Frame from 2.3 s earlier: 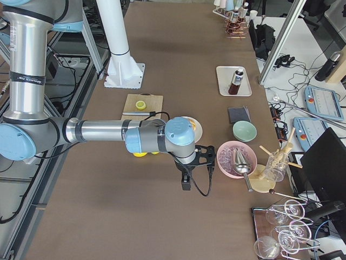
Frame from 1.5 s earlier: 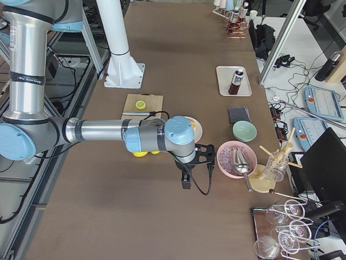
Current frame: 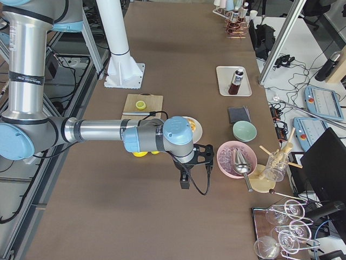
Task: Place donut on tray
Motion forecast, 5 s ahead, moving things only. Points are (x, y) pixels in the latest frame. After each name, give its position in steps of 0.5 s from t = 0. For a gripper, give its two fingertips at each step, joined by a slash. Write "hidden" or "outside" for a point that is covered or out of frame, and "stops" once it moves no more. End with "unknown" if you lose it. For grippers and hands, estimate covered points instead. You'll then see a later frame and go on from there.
robot's right gripper: (188, 165)/(187, 185) (188, 164)/(187, 185) (188, 163)/(186, 184) (187, 163)/(186, 183) (189, 152)/(189, 170) (188, 145)/(187, 161) (186, 145)/(187, 160) (186, 141)/(186, 156) (187, 137)/(186, 150) stops

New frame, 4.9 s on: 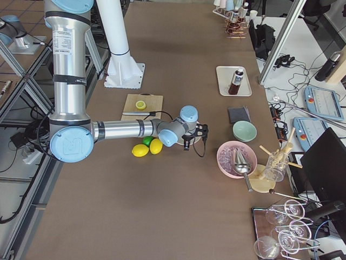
white round plate: (188, 131) (190, 117) (193, 103) (195, 90) (196, 73) (195, 69) (192, 67) (188, 65) (185, 63) (185, 58) (184, 57)
yellow glazed donut: hidden hidden hidden (196, 87) (197, 72) (196, 67) (192, 65) (189, 64) (186, 61) (185, 56) (185, 56)
robot's left gripper: outside outside outside outside (190, 10)/(193, 11) (186, 30)/(188, 32) (180, 44)/(183, 46) (179, 46)/(182, 48) stops
robot's right gripper: (187, 139)/(186, 149) (187, 144)/(186, 144) (191, 125)/(191, 126) (191, 102)/(191, 103) (190, 85)/(189, 86) (189, 78)/(188, 79) (186, 76)/(186, 77) (182, 74)/(182, 75) (180, 72)/(180, 73) (180, 68)/(180, 68) (180, 67)/(179, 68)

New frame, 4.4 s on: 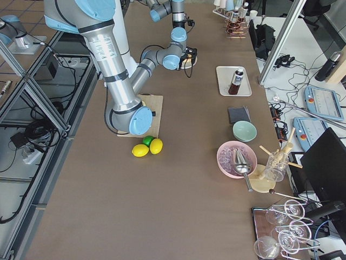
white round plate: (185, 58) (185, 57) (184, 57) (184, 57) (184, 57) (185, 57) (189, 59) (199, 60) (222, 66) (227, 70) (232, 73)
yellow glazed donut: (185, 56) (185, 56) (185, 55) (185, 55) (185, 55) (185, 56) (189, 57) (200, 59) (222, 64) (227, 68) (232, 71)
robot's left gripper: (179, 49)/(182, 51) (179, 49)/(181, 51) (179, 49)/(181, 51) (178, 49)/(180, 51) (178, 50)/(179, 51) (178, 50)/(178, 50) (179, 50)/(179, 51) (195, 54)/(195, 54) (216, 60)/(216, 60) (224, 66)/(224, 66) (224, 68)/(224, 68)
robot's right gripper: (180, 68)/(180, 69) (180, 68)/(179, 68) (179, 66)/(179, 67) (179, 66)/(179, 67) (179, 66)/(179, 66) (179, 66)/(179, 67) (180, 63)/(179, 69) (179, 64)/(176, 76) (179, 69)/(176, 81) (181, 73)/(177, 85) (181, 74)/(177, 86)

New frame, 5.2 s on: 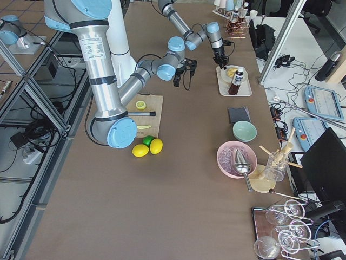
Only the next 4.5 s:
robot's left gripper: (221, 68)/(225, 69) (215, 58)/(222, 60) (212, 40)/(216, 43) (206, 23)/(206, 27) (198, 8)/(195, 10) (192, 1)/(189, 3) outside outside stops
robot's right gripper: (181, 74)/(178, 86) (183, 78)/(180, 90) (185, 92)/(184, 105) (190, 115)/(190, 130) (194, 146)/(196, 163) (192, 167)/(195, 186) (191, 173)/(194, 192) (192, 173)/(195, 192) (199, 167)/(203, 186) (198, 166)/(202, 185)

